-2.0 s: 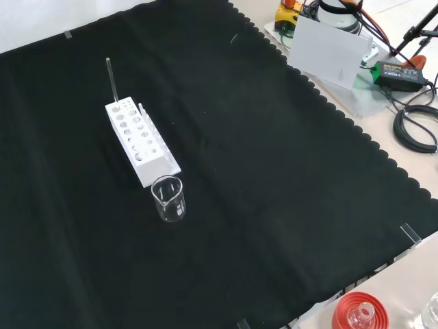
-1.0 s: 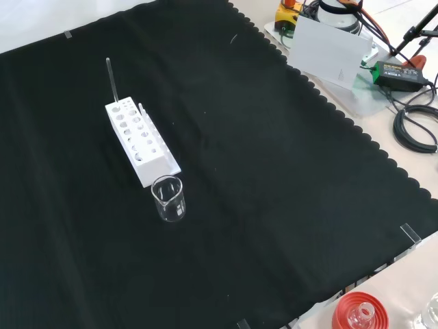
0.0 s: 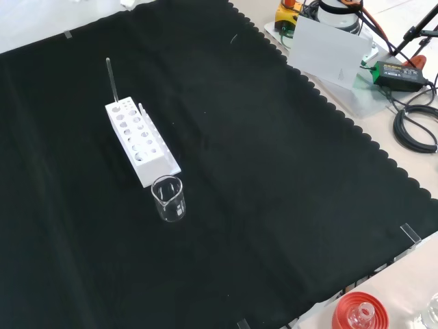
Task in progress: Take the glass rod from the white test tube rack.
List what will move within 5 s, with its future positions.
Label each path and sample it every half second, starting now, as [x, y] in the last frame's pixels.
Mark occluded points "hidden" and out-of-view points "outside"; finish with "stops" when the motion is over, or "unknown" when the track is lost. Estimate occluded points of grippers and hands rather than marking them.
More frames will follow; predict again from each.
robot's hand: outside [106, 22] [107, 36] [110, 46] [113, 56] [116, 69] [114, 72] [110, 73] stops

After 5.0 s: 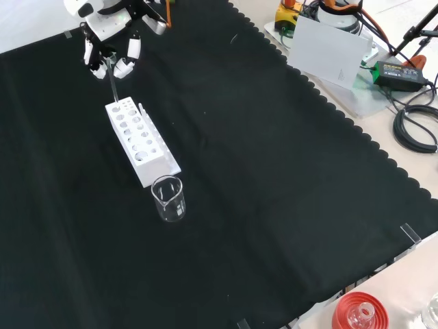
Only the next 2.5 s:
clear glass rod: [115, 93] [114, 93] [113, 88] [113, 76] [114, 61] [120, 50]
robot's hand: [110, 74] [115, 72] [112, 64] [112, 49] [117, 29] [125, 14]

